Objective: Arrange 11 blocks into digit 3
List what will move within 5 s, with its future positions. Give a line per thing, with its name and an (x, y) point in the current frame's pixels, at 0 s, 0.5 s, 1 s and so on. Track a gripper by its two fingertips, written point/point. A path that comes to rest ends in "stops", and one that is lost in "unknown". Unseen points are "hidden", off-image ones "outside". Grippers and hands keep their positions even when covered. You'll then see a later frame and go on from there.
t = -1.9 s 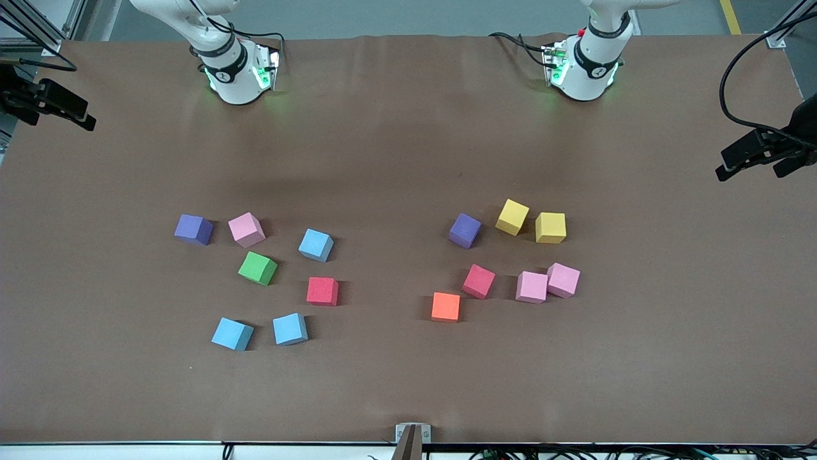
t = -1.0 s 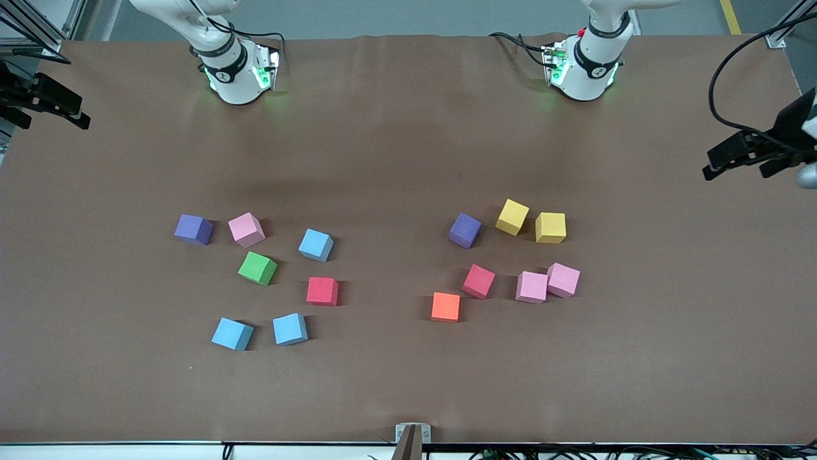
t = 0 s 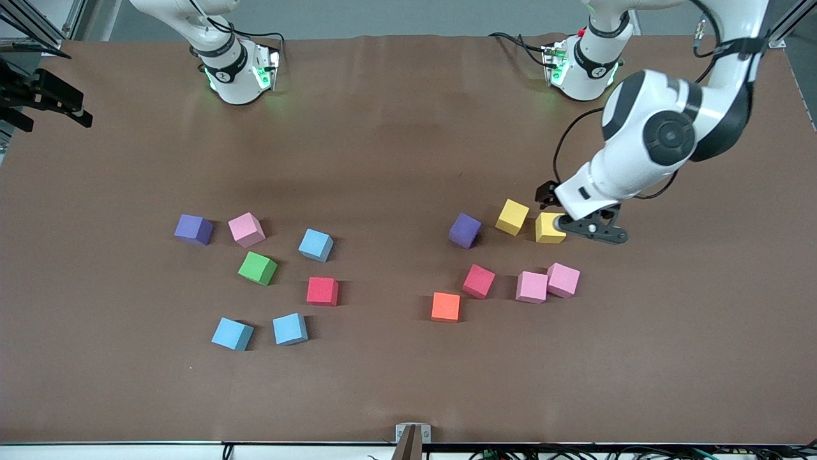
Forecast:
yellow cube: (512, 217) (512, 217) (512, 217) (512, 217) (511, 217) hidden (458, 181) (418, 164) (406, 177) stops
robot's left gripper: (542, 205)/(581, 215) (505, 216)/(542, 224) (496, 211)/(529, 219) (494, 213)/(525, 223) (499, 216)/(518, 222) (494, 205)/(513, 207) (448, 180)/(467, 181) (406, 161)/(425, 161) (394, 178)/(411, 178) (391, 180)/(408, 180) (383, 182)/(415, 181)
robot's right gripper: (36, 127)/(90, 123) (35, 127)/(89, 123) (38, 137)/(91, 134) (31, 168)/(81, 169) (61, 222)/(107, 226) (146, 226)/(187, 237) (250, 232)/(288, 244) (280, 236)/(313, 248) (300, 234)/(330, 245) (300, 239)/(329, 250) (301, 241)/(327, 252)

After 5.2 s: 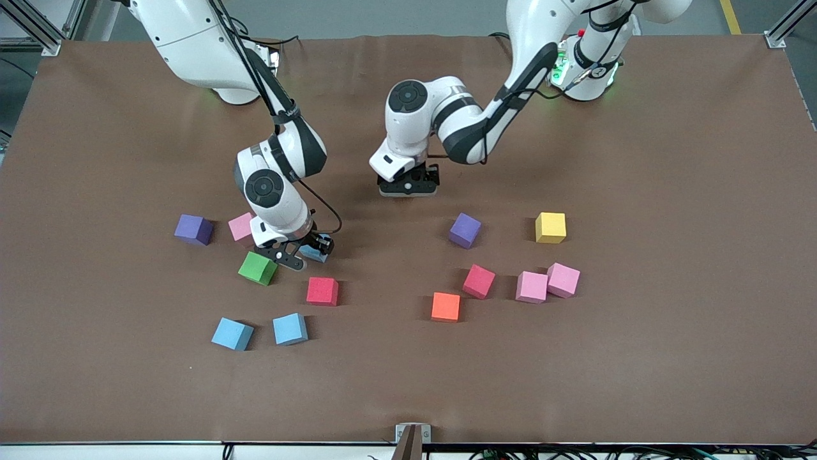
light blue cube: (315, 245) (315, 245) (315, 224) (318, 203) (330, 192) (346, 185) (359, 182) (367, 184) (371, 186) stops
purple cube: (465, 230) (465, 230) (465, 230) (465, 231) (467, 234) (468, 235) (464, 223) (454, 205) (448, 198) (445, 196) (441, 192)
robot's left gripper: (391, 188)/(424, 189) (432, 213)/(465, 219) (448, 218)/(479, 228) (454, 224)/(484, 236) (457, 226)/(480, 236) (457, 233)/(478, 235) (454, 220)/(473, 216) (441, 204)/(458, 195) (441, 200)/(451, 185) (444, 201)/(449, 185) (439, 195)/(442, 178)
robot's right gripper: (304, 243)/(325, 251) (309, 242)/(323, 252) (305, 221)/(315, 235) (306, 193)/(312, 210) (325, 181)/(328, 197) (342, 177)/(345, 192) (356, 169)/(358, 185) (363, 177)/(365, 193) (369, 179)/(369, 194) stops

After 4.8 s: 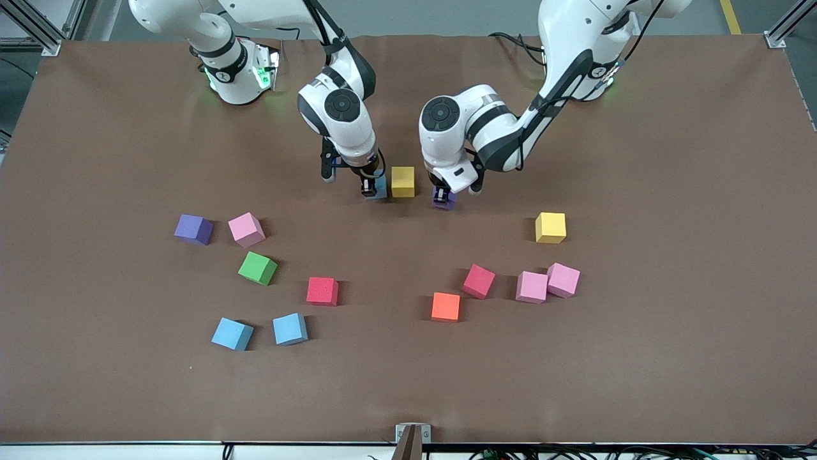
purple cube: (443, 194) (438, 190) (436, 187) (432, 187) stops
robot's left gripper: (442, 199)/(445, 181) (438, 193)/(439, 176) (435, 190)/(434, 173) (430, 192)/(429, 175) (427, 192)/(427, 175) (425, 191)/(425, 174) (424, 197)/(423, 168) (423, 197)/(422, 167) (432, 202)/(434, 171) (458, 225)/(470, 194) (482, 237)/(508, 213)

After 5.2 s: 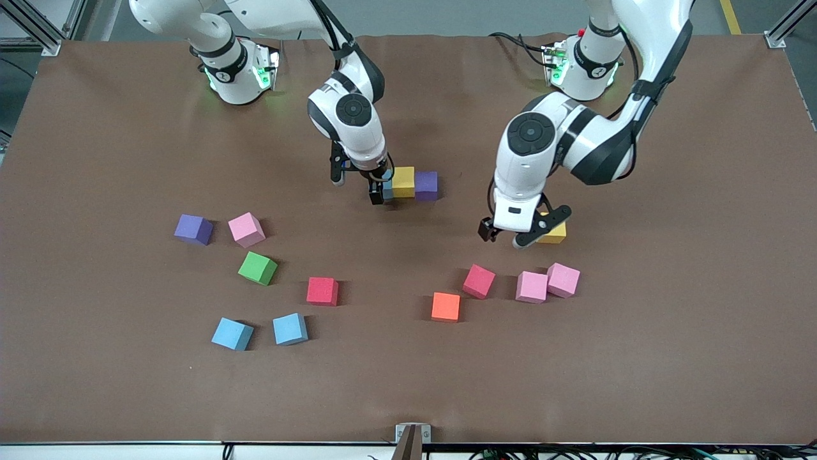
yellow cube: (550, 227) (550, 227) (550, 227) (550, 227) (550, 227) (550, 227) (550, 227) (548, 227) (556, 229) (569, 239) (577, 246)
robot's left gripper: (493, 237)/(524, 217) (534, 228)/(572, 221) (546, 221)/(583, 216) (551, 224)/(586, 221) (542, 226)/(576, 224) (537, 226)/(571, 225) (532, 227)/(565, 227) (536, 228)/(557, 227) (546, 229)/(565, 228) (560, 238)/(581, 237) (570, 245)/(592, 245)
robot's right gripper: (379, 171)/(380, 200) (377, 170)/(378, 198) (376, 166)/(378, 196) (374, 167)/(377, 197) (361, 163)/(367, 195) (309, 200)/(317, 233) (268, 233)/(272, 269) (292, 264)/(290, 301) (309, 271)/(304, 307) (321, 267)/(318, 302) (322, 270)/(318, 304)

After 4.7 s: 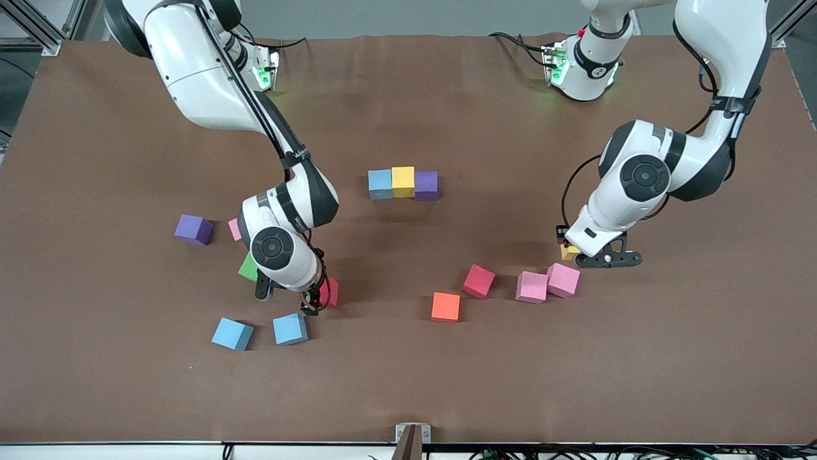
red cube: (322, 291) (322, 291) (322, 291) (323, 290) (327, 283) (342, 265) (355, 248) (364, 240) (369, 226) (374, 214) (376, 212)
robot's right gripper: (321, 270)/(318, 304) (322, 270)/(319, 304) (323, 276)/(320, 303) (322, 280)/(321, 301) (324, 274)/(324, 295) (339, 254)/(347, 272) (350, 239)/(367, 250) (355, 229)/(374, 237) (357, 222)/(377, 225) (361, 214)/(381, 215) (363, 211)/(383, 211)

